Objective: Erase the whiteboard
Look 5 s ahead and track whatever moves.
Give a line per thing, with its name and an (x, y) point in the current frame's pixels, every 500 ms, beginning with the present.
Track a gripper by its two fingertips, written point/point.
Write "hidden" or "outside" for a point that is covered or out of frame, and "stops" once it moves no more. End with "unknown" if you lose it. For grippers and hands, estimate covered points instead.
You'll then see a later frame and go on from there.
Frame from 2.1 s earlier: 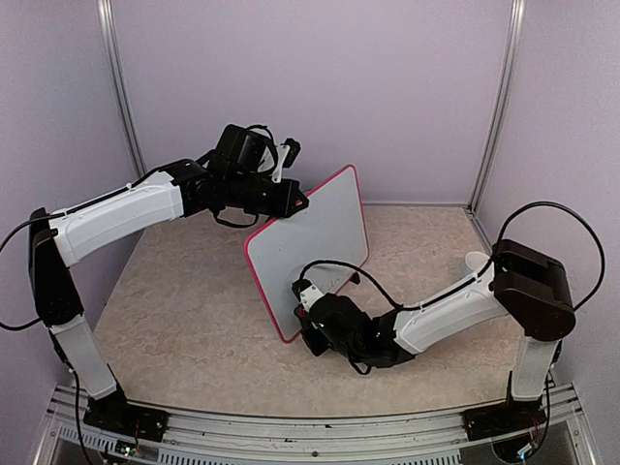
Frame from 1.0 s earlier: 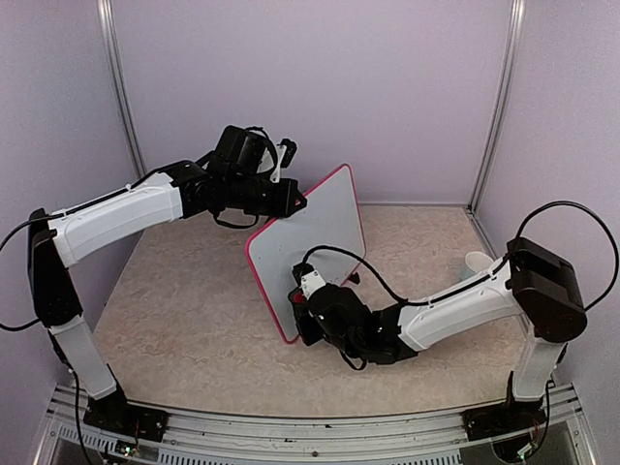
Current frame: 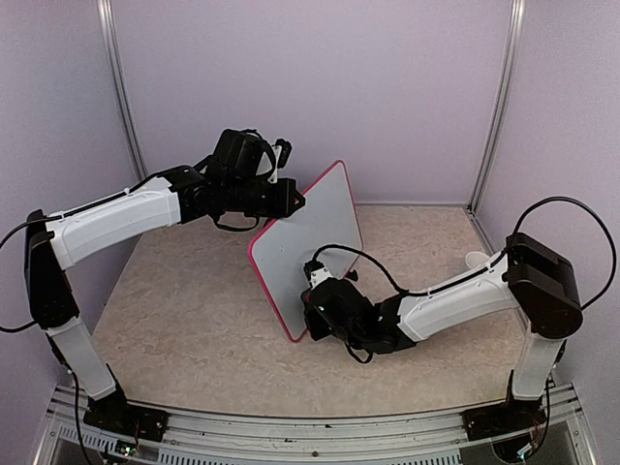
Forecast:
red and black eraser: (308, 299) (299, 295) (314, 288) (310, 287) (316, 285) (314, 286) (305, 288) (311, 306) (310, 305) stops
robot's right gripper: (308, 306)/(314, 303) (301, 299)/(307, 297) (320, 295)/(325, 293) (306, 292)/(312, 289) (317, 287)/(323, 285) (316, 288)/(321, 285) (303, 292)/(309, 291) (313, 310)/(319, 309) (304, 292)/(310, 291) (314, 304)/(320, 303) (315, 300)/(322, 299)

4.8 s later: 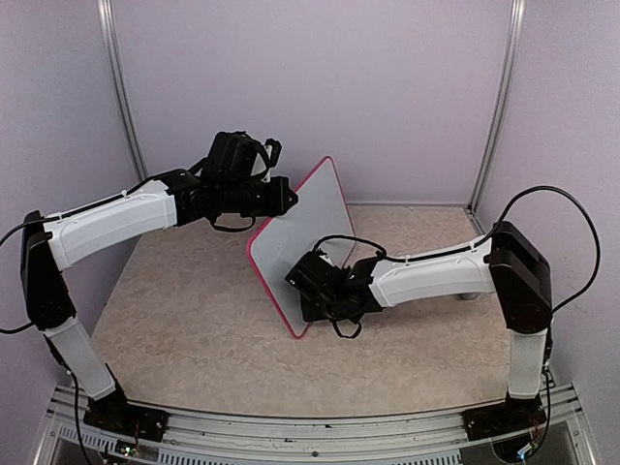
pink-framed whiteboard: (302, 247) (300, 245) (297, 249) (292, 262) stops
red and black eraser: (308, 302) (306, 300) (315, 258) (300, 287) (297, 310) (296, 327) (301, 326) (304, 322) (309, 318) (303, 327) (302, 322)
robot's left gripper: (294, 201)/(296, 201) (292, 200)/(294, 200) (291, 202)/(293, 202) (283, 214)/(286, 214) (284, 215)/(286, 214) stops
robot's right gripper: (315, 302)/(322, 301) (315, 299)/(322, 298) (313, 259)/(319, 258) (298, 290)/(304, 287) (306, 309)/(311, 306) (291, 337)/(296, 333) (309, 320)/(314, 317) (302, 328)/(307, 324) (303, 328)/(308, 325) (309, 319)/(314, 315) (297, 337)/(301, 333)

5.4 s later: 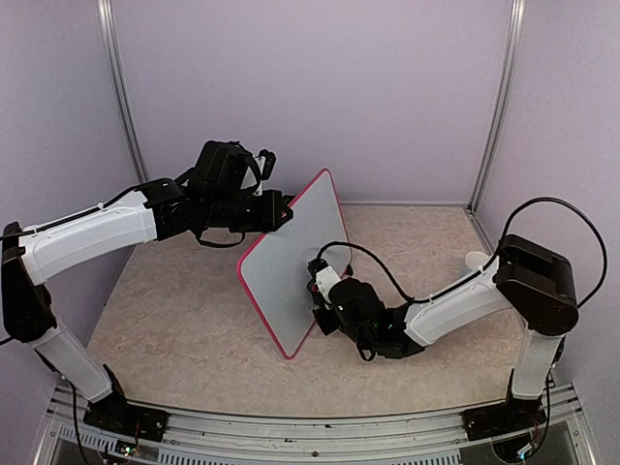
red and black eraser: (316, 293) (318, 283) (320, 277) (321, 271) (317, 280) (327, 268) (324, 278) (325, 279) (328, 271) (325, 276) (323, 279)
robot's right gripper: (316, 295)/(321, 292) (308, 300)/(313, 296) (307, 298)/(311, 294) (322, 272)/(326, 270) (316, 287)/(320, 284) (331, 272)/(336, 269) (330, 278)/(334, 276) (325, 280)/(329, 277) (335, 270)/(339, 269) (322, 270)/(327, 268) (331, 283)/(335, 282)

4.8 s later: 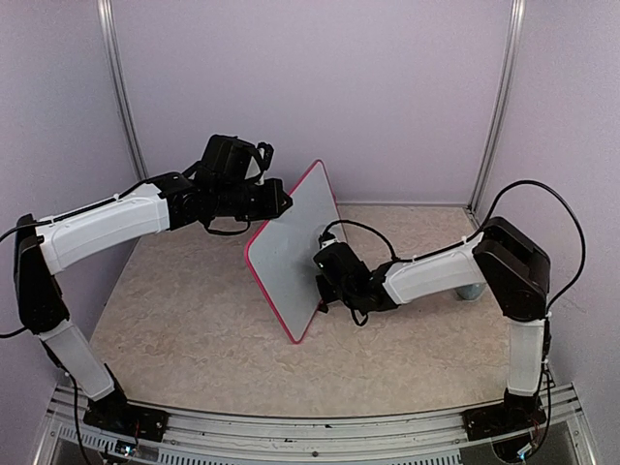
red and black eraser: (325, 281) (323, 277) (323, 272) (325, 267) (328, 263) (334, 271) (329, 266) (333, 267) (337, 266) (337, 263) (335, 253)
robot's right gripper: (328, 276)/(333, 275) (321, 278)/(326, 276) (326, 275)/(331, 273) (330, 278)/(334, 277) (324, 255)/(328, 255) (335, 273)/(340, 273) (327, 266)/(331, 266) (337, 271)/(341, 271) (341, 264)/(345, 264) (337, 267)/(341, 267) (335, 245)/(338, 245)

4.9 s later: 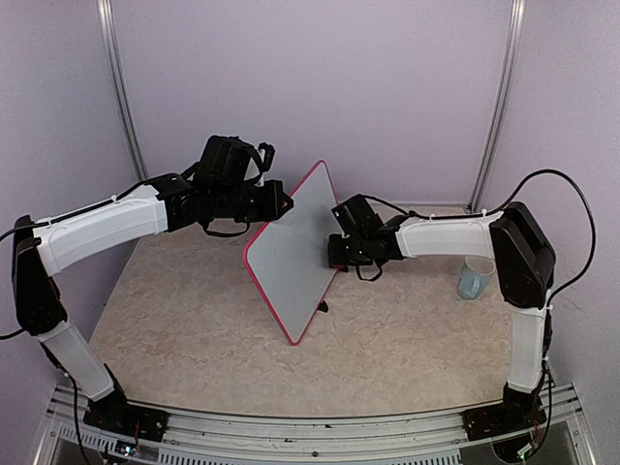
pink-framed whiteboard: (295, 252) (294, 253) (293, 255) (292, 256) (292, 257) (291, 256) (291, 256) (295, 257) (304, 261) (309, 264) (310, 263)
red and black eraser: (335, 254) (334, 252) (334, 255) (333, 260) (331, 262) (333, 264) (332, 264) (325, 244) (369, 254) (400, 275) (398, 290)
black whiteboard stand: (308, 276) (308, 276) (308, 276) (308, 276) (308, 276) (307, 275) (307, 275) (311, 276) (319, 282) (324, 285) (324, 285)
robot's left gripper: (290, 205)/(292, 205) (287, 206)/(289, 206) (286, 207)/(288, 207) (285, 208)/(287, 208) (284, 209)/(286, 209) (283, 208)/(285, 208) (284, 209)/(286, 208) (288, 208)/(290, 208) (300, 214)/(302, 213) stops
robot's right gripper: (334, 253)/(338, 253) (336, 246)/(339, 247) (335, 255)/(338, 255) (330, 261)/(333, 261) (330, 264)/(332, 264) (332, 263)/(334, 263) (333, 267)/(335, 267) (325, 245)/(327, 245) (377, 243)/(380, 243) (403, 275)/(406, 275) (403, 295)/(406, 294)

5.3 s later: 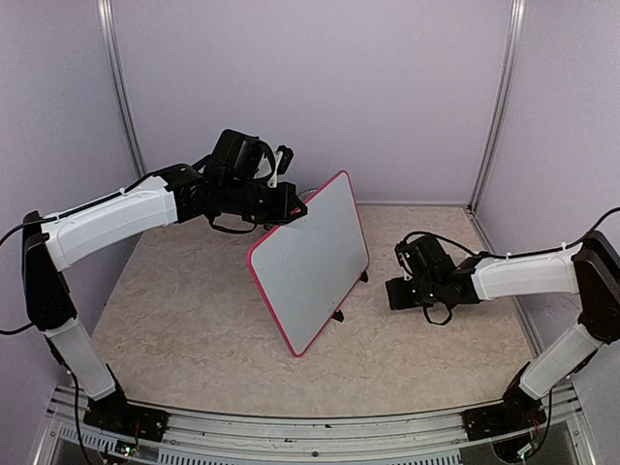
pink-framed whiteboard: (310, 263) (310, 262) (311, 257) (315, 250) (319, 251) (319, 251) (317, 251) (317, 251) (313, 248) (305, 242) (297, 236)
red and black eraser: (393, 294) (386, 298) (387, 301) (387, 301) (387, 301) (387, 301) (387, 301) (387, 301) (385, 304) (382, 309) (380, 313)
black whiteboard stand: (324, 285) (324, 285) (324, 285) (324, 285) (324, 285) (324, 285) (324, 285) (324, 285) (320, 283) (313, 280) (306, 277)
robot's left gripper: (302, 210)/(304, 210) (303, 209)/(305, 209) (303, 204)/(305, 204) (308, 198)/(310, 198) (310, 198)/(315, 198) (305, 185)/(320, 184) (283, 172)/(308, 168) (224, 183)/(255, 174) (182, 203)/(213, 189) (179, 208)/(210, 193) (161, 208)/(193, 188)
robot's right gripper: (394, 293)/(398, 292) (391, 289)/(397, 288) (386, 294)/(397, 292) (386, 293)/(401, 291) (387, 290)/(404, 286) (367, 272)/(383, 265) (363, 286)/(377, 277) (363, 286)/(375, 276) (361, 280)/(365, 276) (359, 286)/(362, 284) (336, 287)/(340, 286)

